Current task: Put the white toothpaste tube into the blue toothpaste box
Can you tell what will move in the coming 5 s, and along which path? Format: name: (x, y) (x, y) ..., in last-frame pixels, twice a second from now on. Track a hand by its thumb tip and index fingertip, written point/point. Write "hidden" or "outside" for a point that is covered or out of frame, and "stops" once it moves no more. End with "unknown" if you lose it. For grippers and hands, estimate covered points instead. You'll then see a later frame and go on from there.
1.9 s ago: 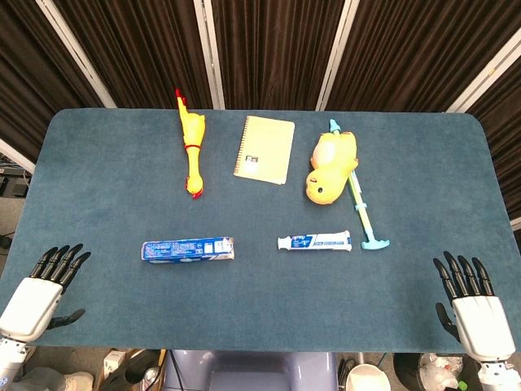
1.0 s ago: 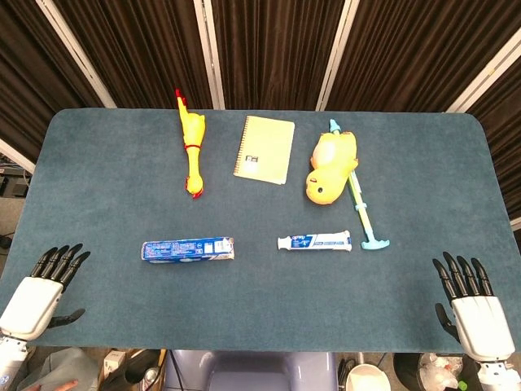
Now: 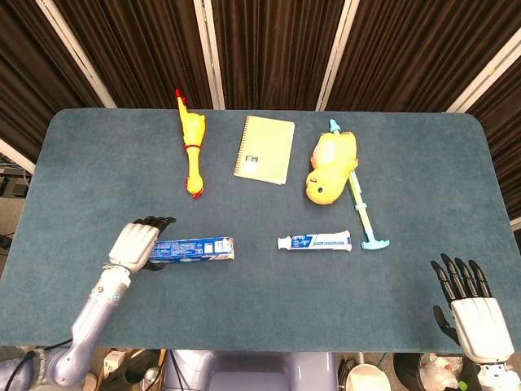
blue toothpaste box: (188, 249) (189, 250) (191, 245) (174, 222) (169, 220) (167, 219) (167, 220) (169, 220) (176, 220) (192, 220) (206, 213)
white toothpaste tube: (315, 241) (315, 241) (315, 241) (315, 241) (315, 241) (315, 241) (314, 243) (309, 242) (312, 229) (326, 206) (331, 183)
left robot hand: (164, 266)/(175, 220) (182, 264)/(189, 231) (186, 259)/(190, 229) (166, 237)/(172, 207) (161, 235)/(167, 206) (160, 234)/(164, 205) (161, 234)/(166, 206) (162, 235)/(167, 207) (170, 235)/(175, 207) (185, 235)/(191, 207) (200, 228)/(205, 200)
right robot hand: (436, 306)/(431, 261) (435, 306)/(431, 261) (436, 305)/(433, 260) (403, 283)/(392, 239) (355, 259)/(341, 227) (337, 249)/(322, 222) (337, 250)/(328, 230) (335, 250)/(327, 231) (337, 240)/(326, 218) (344, 220)/(332, 196) (351, 200)/(338, 173)

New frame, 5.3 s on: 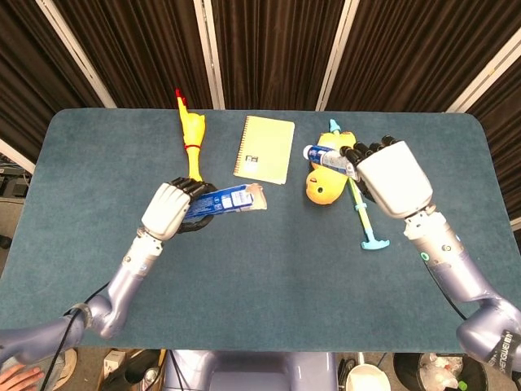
blue toothpaste box: (218, 202) (223, 188) (222, 181) (226, 183) (240, 187) (252, 189) (254, 189) (254, 189) (254, 190) (257, 191) (264, 194)
white toothpaste tube: (333, 160) (342, 144) (348, 134) (345, 158) (335, 164) (333, 166) (332, 167) (323, 174) (317, 178) (320, 175) (318, 180)
left robot hand: (212, 217)/(217, 189) (221, 203)/(225, 174) (219, 195)/(221, 168) (223, 197)/(226, 169) (237, 201)/(240, 173) (249, 203)/(253, 175) (252, 203)/(255, 174) (254, 203)/(259, 173) (256, 203)/(261, 174) (259, 206)/(261, 176) (265, 209)/(267, 178)
right robot hand: (355, 179)/(342, 150) (367, 163)/(357, 133) (379, 152)/(371, 120) (376, 170)/(366, 139) (367, 174)/(357, 144) (366, 176)/(355, 146) (363, 175)/(352, 147) (357, 181)/(345, 153) (353, 185)/(340, 157) (353, 182)/(340, 155) (350, 187)/(338, 160)

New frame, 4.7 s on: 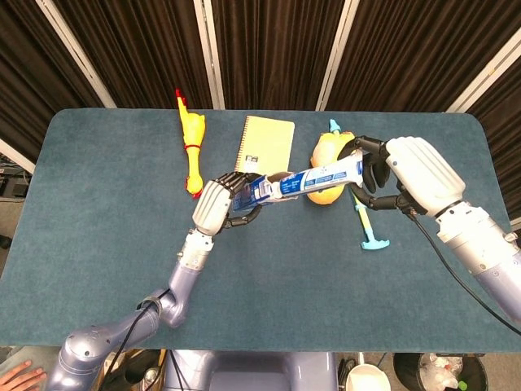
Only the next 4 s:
blue toothpaste box: (258, 191) (268, 195) (282, 201) (291, 203) (287, 202) (260, 205) (227, 226) (221, 238) (221, 238)
white toothpaste tube: (318, 178) (318, 182) (319, 189) (320, 196) (300, 200) hidden hidden hidden hidden
left robot hand: (260, 206)/(262, 176) (269, 210)/(271, 180) (283, 216)/(284, 185) (291, 219)/(294, 187) (286, 217)/(288, 185) (258, 221)/(260, 189) (221, 240)/(228, 212) (210, 247)/(219, 196) (139, 260)/(143, 206)
right robot hand: (352, 185)/(339, 158) (349, 188)/(337, 161) (345, 196)/(334, 170) (347, 204)/(333, 161) (359, 208)/(343, 149) (380, 205)/(368, 148) (383, 214)/(375, 159) (383, 225)/(374, 169) (417, 277)/(411, 227)

